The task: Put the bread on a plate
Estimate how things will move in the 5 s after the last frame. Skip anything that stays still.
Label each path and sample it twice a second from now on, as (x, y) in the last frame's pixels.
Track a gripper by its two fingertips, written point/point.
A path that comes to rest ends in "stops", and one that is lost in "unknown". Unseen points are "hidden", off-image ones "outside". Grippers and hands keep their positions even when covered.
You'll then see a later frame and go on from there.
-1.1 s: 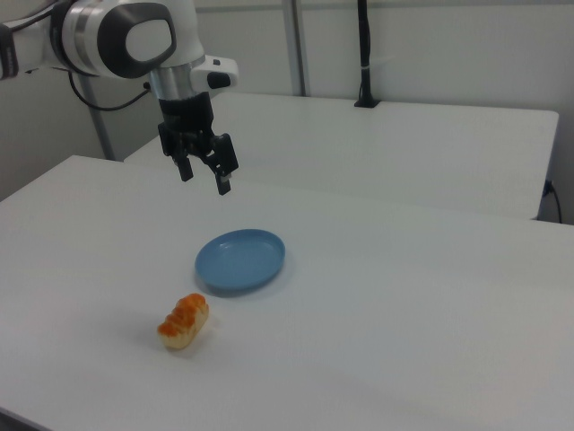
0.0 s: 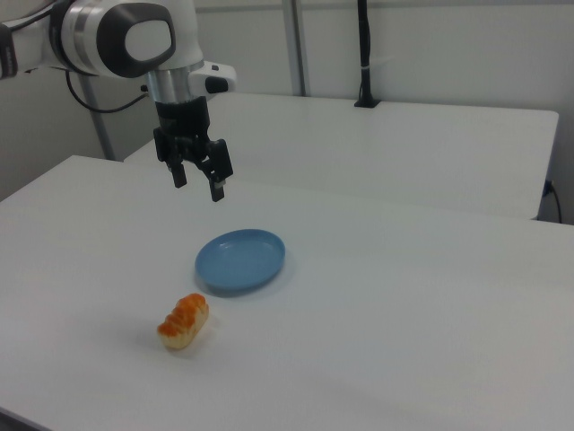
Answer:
golden bread roll: (184, 321) (184, 321) (184, 321) (184, 321) (184, 320) (183, 319) (183, 319) (183, 319) (183, 319) (197, 295) (213, 266)
gripper: (219, 199)/(184, 187) (211, 228)/(177, 215) (209, 273)/(176, 261) (214, 304)/(180, 293) (209, 324)/(173, 314) (210, 322)/(175, 312) (213, 316)/(178, 304) (207, 312)/(173, 299) (199, 324)/(165, 312) (192, 331)/(173, 325) (200, 293)/(190, 290)

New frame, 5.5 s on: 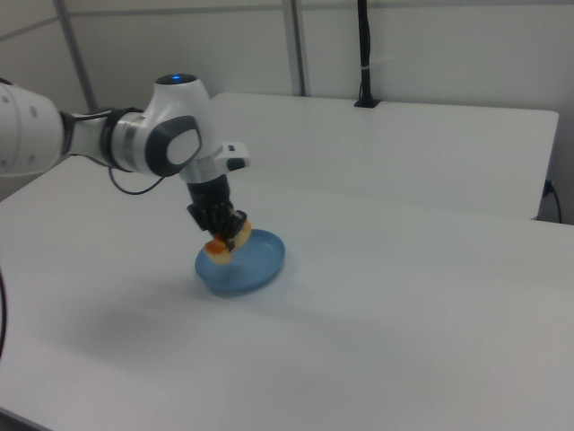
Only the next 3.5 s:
golden bread roll: (228, 241) (242, 251) (246, 255) stops
gripper: (230, 250)/(224, 248) (248, 256)/(242, 254) (258, 263)/(231, 255) (247, 225)/(216, 215) (229, 186)/(196, 176) (250, 180)/(217, 169) (245, 177)/(212, 165) (247, 174)/(213, 162)

